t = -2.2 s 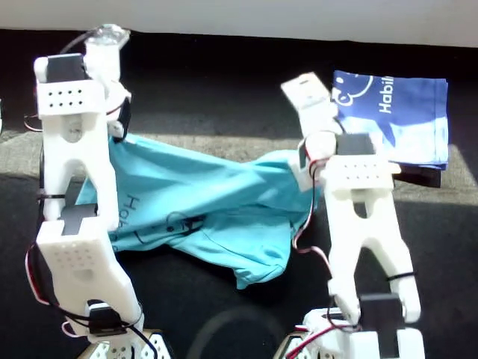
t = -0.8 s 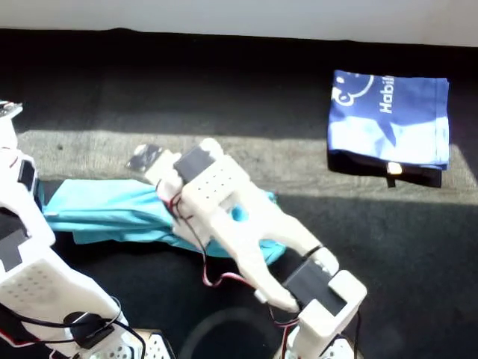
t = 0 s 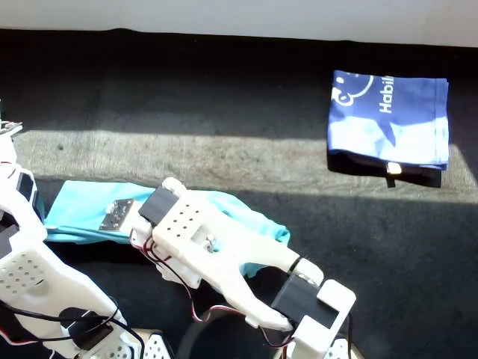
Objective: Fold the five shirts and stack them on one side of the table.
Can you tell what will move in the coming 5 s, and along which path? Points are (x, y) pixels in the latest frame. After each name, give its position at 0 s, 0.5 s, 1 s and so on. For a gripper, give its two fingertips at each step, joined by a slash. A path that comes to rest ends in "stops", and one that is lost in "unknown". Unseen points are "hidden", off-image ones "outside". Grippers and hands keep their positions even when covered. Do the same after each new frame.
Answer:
turquoise T-shirt: (173, 225) (170, 230) (171, 231) (179, 204) (196, 166) (201, 164) (201, 167) (201, 168) (203, 168) stops
left gripper: (43, 226)/(40, 227) (43, 225)/(40, 227) (43, 225)/(40, 227) (53, 218)/(49, 220) (74, 197)/(70, 199) (78, 195)/(73, 197) (78, 210)/(73, 212) (80, 214)/(75, 216) stops
right gripper: (196, 270)/(201, 265) (220, 209)/(225, 205) (231, 219)/(237, 216) (254, 174)/(259, 171) (276, 115)/(282, 113) (285, 125)/(298, 121) (274, 155)/(298, 146) (252, 176)/(276, 165) (256, 193)/(275, 185) (274, 204)/(292, 196) (257, 213)/(277, 204)

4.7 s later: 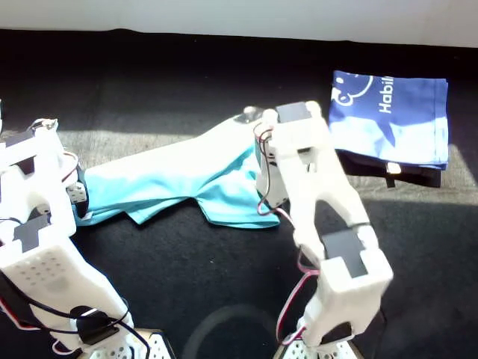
turquoise T-shirt: (205, 171) (205, 171) (206, 178) (206, 178) (206, 178) (206, 178) (208, 176) (207, 177) (202, 181) stops
left gripper: (82, 216)/(77, 218) (82, 216)/(77, 218) (82, 216)/(77, 218) (82, 216)/(77, 218) (82, 216)/(77, 218) (82, 216)/(77, 218) (91, 215)/(86, 217) (103, 209)/(85, 213) (108, 212)/(71, 219) (115, 236)/(80, 239) (111, 249)/(89, 249)
right gripper: (279, 206)/(301, 197) (243, 218)/(261, 208) (227, 248)/(240, 239) (246, 214)/(270, 200) (254, 225)/(271, 215) (261, 236)/(271, 230) (277, 223)/(284, 220) (299, 207)/(305, 205) (311, 208)/(317, 206) (312, 206)/(318, 205) (312, 203)/(318, 202)

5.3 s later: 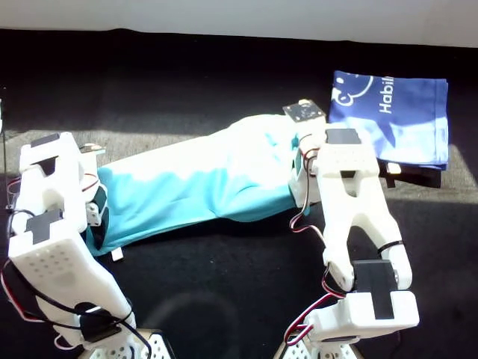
turquoise T-shirt: (201, 182) (193, 162) (199, 146) (204, 130) (211, 118) (229, 136) (238, 173) (236, 185) (218, 163) (208, 148) (208, 144)
left gripper: (99, 248)/(93, 248) (96, 181)/(91, 182) (63, 139)/(57, 141) (35, 105)/(28, 106) (32, 105)/(24, 107) (39, 125)/(31, 128) (23, 158)/(16, 162) (23, 165)/(16, 169) (46, 132)/(39, 135) (67, 108)/(60, 110) (85, 96)/(79, 97)
right gripper: (312, 203)/(318, 202) (311, 142)/(317, 141) (331, 82)/(343, 80) (352, 30)/(369, 27) (378, 15)/(397, 10) (398, 28)/(420, 21) (430, 66)/(453, 64) (425, 73)/(447, 73) (365, 35)/(381, 33) (320, 20)/(331, 17) (297, 39)/(306, 36)

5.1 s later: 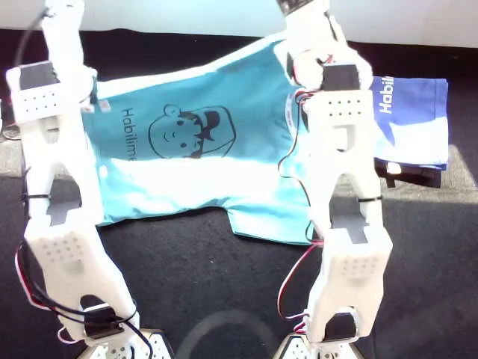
turquoise T-shirt: (208, 143) (209, 152) (210, 162) (211, 171) (210, 173) (210, 173) (210, 173) (208, 174) (205, 176) stops
left gripper: (89, 93)/(83, 95) (94, 128)/(88, 130) (98, 163)/(93, 165) (103, 198)/(98, 200) (106, 213)/(101, 214) (107, 215)/(101, 216) (121, 215)/(93, 214) (111, 215)/(87, 214) (99, 216)/(82, 213) (80, 202)/(64, 203) (85, 161)/(66, 165)
right gripper: (293, 43)/(301, 40) (298, 80)/(305, 78) (302, 116)/(309, 115) (307, 153)/(314, 152) (309, 206)/(316, 204) (310, 221)/(317, 220) (308, 231)/(329, 227) (295, 216)/(323, 210) (282, 200)/(314, 191) (287, 197)/(320, 190) (291, 152)/(323, 144)

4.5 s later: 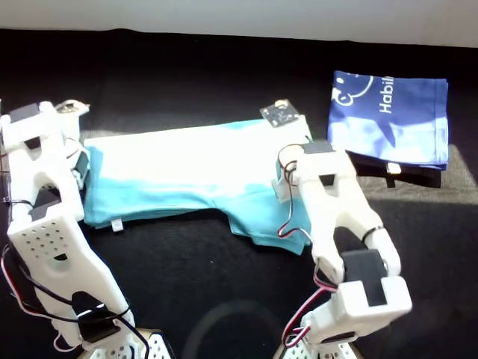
turquoise T-shirt: (203, 177) (203, 177) (203, 173) (202, 169) (202, 166) stops
left gripper: (80, 202)/(64, 203) (85, 161)/(66, 165) (88, 155)/(70, 159) (92, 150)/(75, 154) (95, 146)/(79, 151) (96, 160)/(81, 164) (101, 190)/(90, 191) (108, 208)/(100, 207) stops
right gripper: (287, 197)/(320, 190) (291, 152)/(323, 144) (291, 146)/(320, 140) (291, 140)/(318, 136) (283, 142)/(309, 138) (250, 179)/(277, 169) (243, 208)/(263, 199) (249, 211)/(263, 204) (233, 213)/(255, 202) (241, 214)/(254, 207) (242, 201)/(263, 192)

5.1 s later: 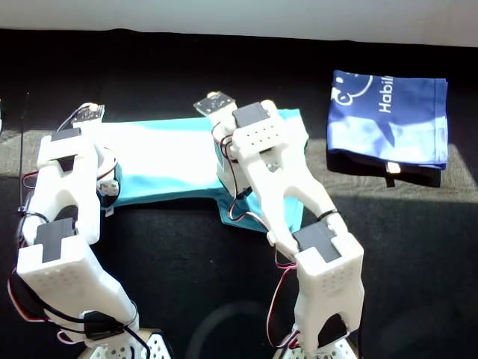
turquoise T-shirt: (202, 165) (202, 165) (202, 165) (202, 165) (202, 163) (197, 159) (190, 152) stops
right gripper: (241, 197)/(265, 188) (228, 214)/(252, 201) (232, 215)/(254, 204) (239, 225)/(254, 215) (256, 212)/(262, 209) (261, 179)/(267, 176) (253, 130)/(259, 128) (246, 110)/(255, 107) (236, 123)/(253, 116) (218, 127)/(241, 117) (265, 141)/(286, 136)

